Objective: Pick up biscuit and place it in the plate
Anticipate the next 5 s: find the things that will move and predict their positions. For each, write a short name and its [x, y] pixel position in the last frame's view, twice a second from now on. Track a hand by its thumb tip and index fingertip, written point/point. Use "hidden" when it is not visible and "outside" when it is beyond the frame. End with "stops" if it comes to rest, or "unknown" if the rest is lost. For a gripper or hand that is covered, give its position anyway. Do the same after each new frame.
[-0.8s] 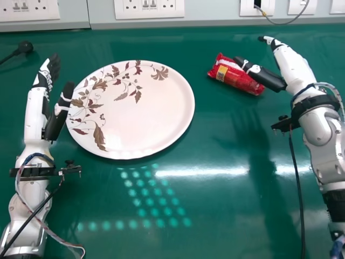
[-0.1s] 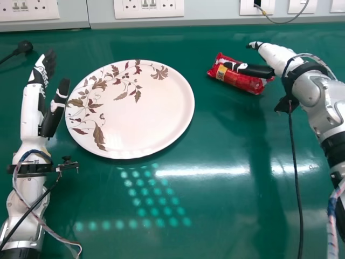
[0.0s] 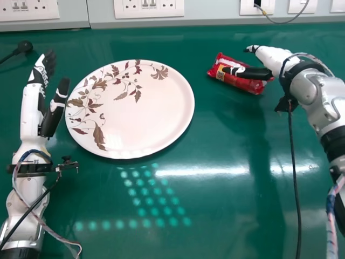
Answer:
red biscuit packet: [238, 75] [238, 75] [239, 75] [239, 74] [239, 73] [237, 67] [227, 41] [196, 27] [142, 46] [116, 78] [121, 84]
left robot hand: [65, 79]/[51, 51] [66, 79]/[51, 51] [64, 81]/[51, 54] [63, 81]/[48, 53] [61, 81]/[45, 52] [60, 82]/[43, 52] [62, 86]/[44, 56] [63, 89]/[45, 59] stops
right robot hand: [223, 70]/[244, 50] [225, 87]/[246, 65] [228, 92]/[249, 66] [232, 90]/[248, 65] [236, 88]/[248, 65] [236, 81]/[246, 60] [223, 55]/[240, 35] [191, 44]/[212, 21] [141, 64]/[159, 39] [118, 94]/[131, 70] [123, 99]/[136, 77]

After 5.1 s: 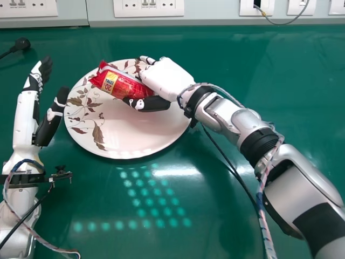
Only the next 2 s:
red biscuit packet: [122, 84] [128, 84] [127, 88] [126, 93] [125, 98]
left robot hand: [65, 88]/[47, 58] [65, 89]/[47, 58] [58, 88]/[44, 57] [51, 86]/[41, 57] [45, 85]/[38, 57]
right robot hand: [124, 99]/[137, 77] [128, 94]/[138, 66] [160, 78]/[167, 58] [192, 62]/[196, 49] [224, 46]/[225, 41]

